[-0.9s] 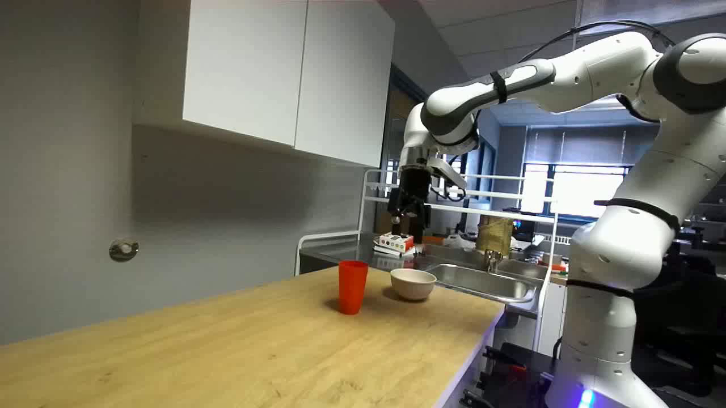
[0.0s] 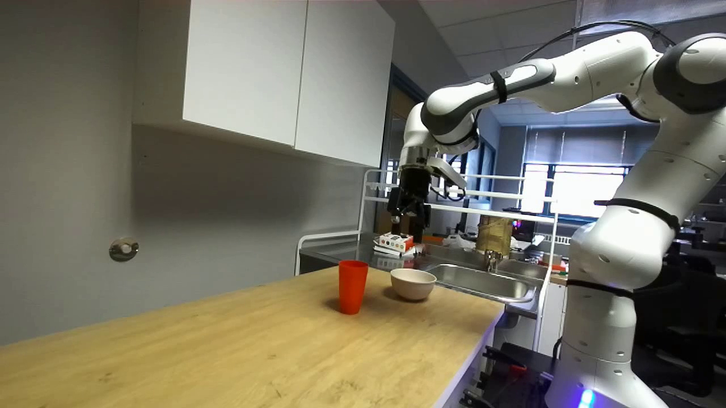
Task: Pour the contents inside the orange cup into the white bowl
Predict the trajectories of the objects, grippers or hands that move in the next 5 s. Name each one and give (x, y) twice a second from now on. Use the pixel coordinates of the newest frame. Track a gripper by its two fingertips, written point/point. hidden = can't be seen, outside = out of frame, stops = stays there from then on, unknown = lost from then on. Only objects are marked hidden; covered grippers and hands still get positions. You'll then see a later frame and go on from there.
gripper: (416, 242)/(396, 234) (416, 242)/(396, 234) (416, 242)/(397, 235) (406, 243)/(386, 235) (385, 250)/(366, 244) (364, 247)/(345, 244) (349, 247)/(328, 247) (347, 260)/(325, 260) (349, 269)/(326, 270) (340, 275)/(327, 275) (331, 271)/(330, 271)

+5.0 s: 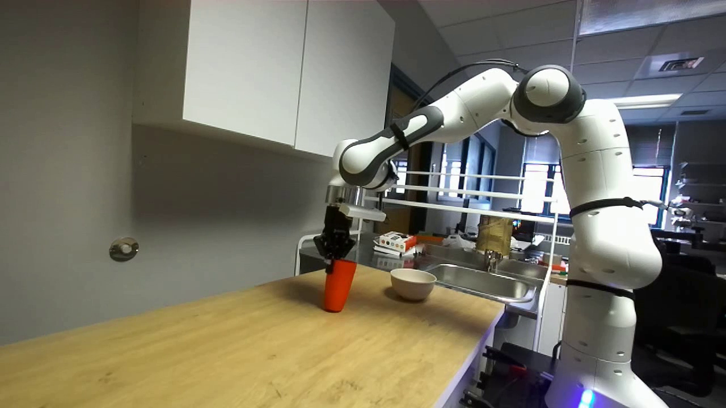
orange cup: (339, 284) (340, 278) (353, 264) (364, 260) (371, 256) (378, 256) (385, 254) (390, 251) (391, 249) stops
gripper: (331, 271)/(330, 271) (332, 263)/(331, 263) (348, 250)/(347, 249) (364, 247)/(363, 246) (371, 242)/(370, 241) (382, 244)/(381, 242) (388, 247)/(388, 245) (396, 243)/(396, 241) (399, 238)/(399, 237) stops

